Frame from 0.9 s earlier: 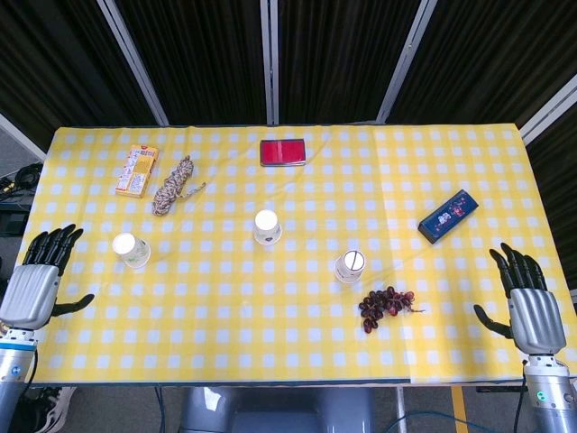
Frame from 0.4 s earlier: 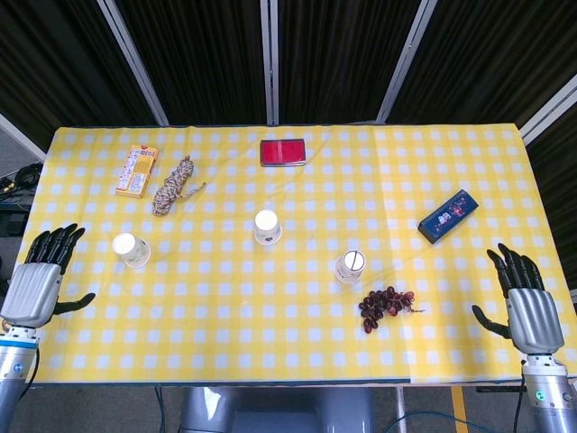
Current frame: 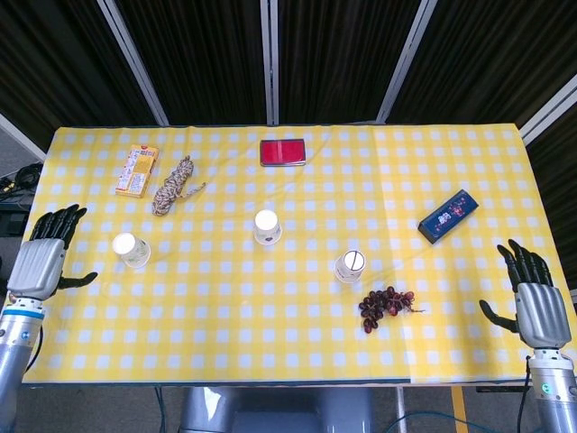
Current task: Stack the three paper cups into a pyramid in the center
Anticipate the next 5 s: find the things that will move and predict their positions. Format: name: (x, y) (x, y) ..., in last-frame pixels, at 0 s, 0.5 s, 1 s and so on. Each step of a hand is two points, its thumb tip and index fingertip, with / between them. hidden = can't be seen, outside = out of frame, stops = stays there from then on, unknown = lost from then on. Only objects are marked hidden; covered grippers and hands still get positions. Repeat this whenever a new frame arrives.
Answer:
white paper cup: (132, 250) (132, 250) (132, 250) (133, 249) (143, 238) (183, 224) (233, 224) (244, 226) stops
left robot hand: (97, 273)/(87, 208) (107, 268)/(109, 230) (111, 262)/(114, 225) (120, 259)/(124, 229) (132, 247)/(137, 220) (171, 231)/(179, 205) (222, 229)/(232, 205) (235, 235)/(245, 209) (213, 243)/(221, 192) (142, 265)/(138, 203) (119, 269)/(109, 203)
right robot hand: (481, 300)/(498, 245) (482, 300)/(499, 244) (481, 300)/(499, 245) (483, 300)/(500, 246) (485, 299)/(503, 245) (490, 297)/(509, 244) (499, 296)/(520, 243) (501, 296)/(524, 244) (496, 295)/(517, 242) (486, 282)/(507, 228) (413, 267)/(415, 225)

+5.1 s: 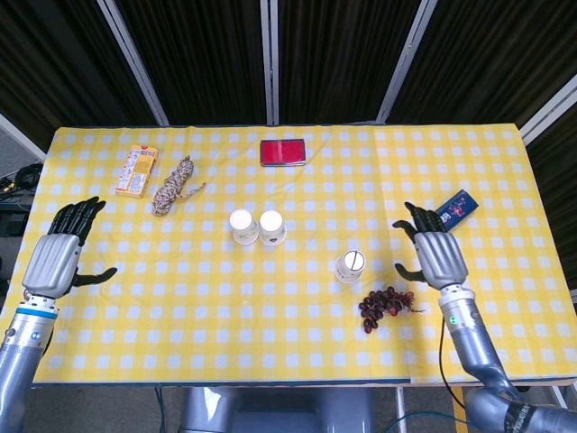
white paper cup with black line: (350, 267) (350, 267) (350, 267) (347, 265) (326, 249) (285, 225) (261, 218) (252, 219) stops
left robot hand: (116, 269)/(105, 202) (115, 268)/(105, 200) (115, 267)/(104, 200) (115, 266)/(103, 198) (114, 265)/(102, 197) (113, 263)/(100, 195) (110, 259)/(94, 192) (107, 258)/(91, 191) (107, 257)/(91, 190) (107, 257)/(91, 190) (111, 259)/(96, 192)
right robot hand: (396, 264)/(393, 226) (365, 276)/(358, 239) (359, 281)/(352, 244) (355, 277)/(350, 247) (333, 261)/(330, 234) (292, 237)/(288, 208) (267, 229)/(261, 201) (257, 230)/(252, 203) (259, 226)/(254, 199) (264, 225)/(253, 182) (316, 226)/(309, 179)

